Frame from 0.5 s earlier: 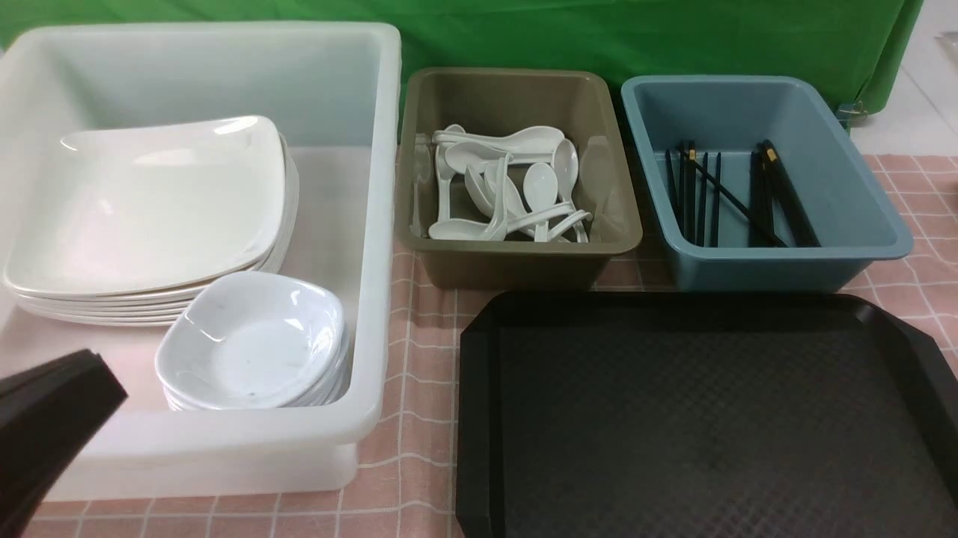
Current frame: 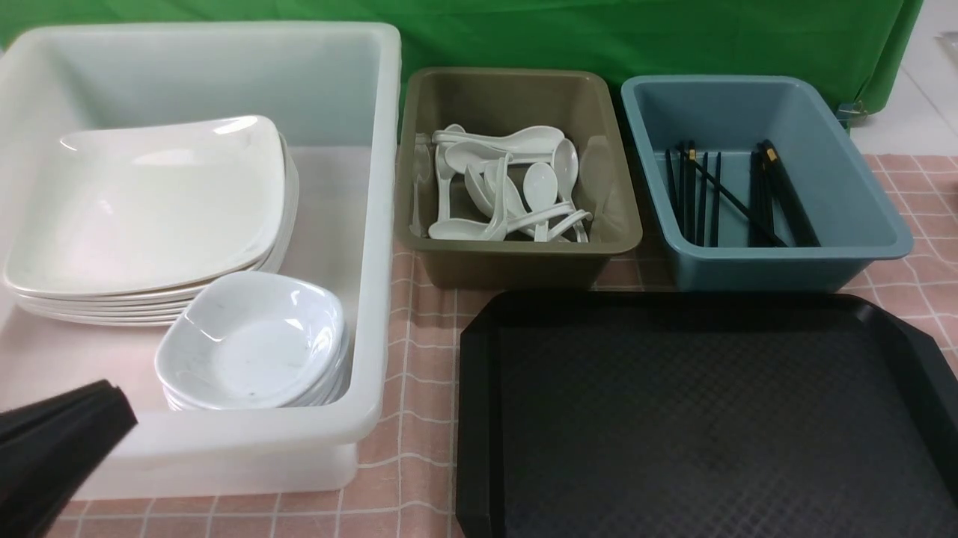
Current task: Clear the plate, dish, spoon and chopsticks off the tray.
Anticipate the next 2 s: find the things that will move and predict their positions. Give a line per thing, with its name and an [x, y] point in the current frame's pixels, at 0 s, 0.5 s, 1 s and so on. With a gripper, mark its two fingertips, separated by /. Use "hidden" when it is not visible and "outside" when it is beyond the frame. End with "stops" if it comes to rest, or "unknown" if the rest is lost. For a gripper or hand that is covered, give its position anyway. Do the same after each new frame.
robot's left gripper: [114, 402]/[116, 403] outside [4, 474]/[6, 474] stops

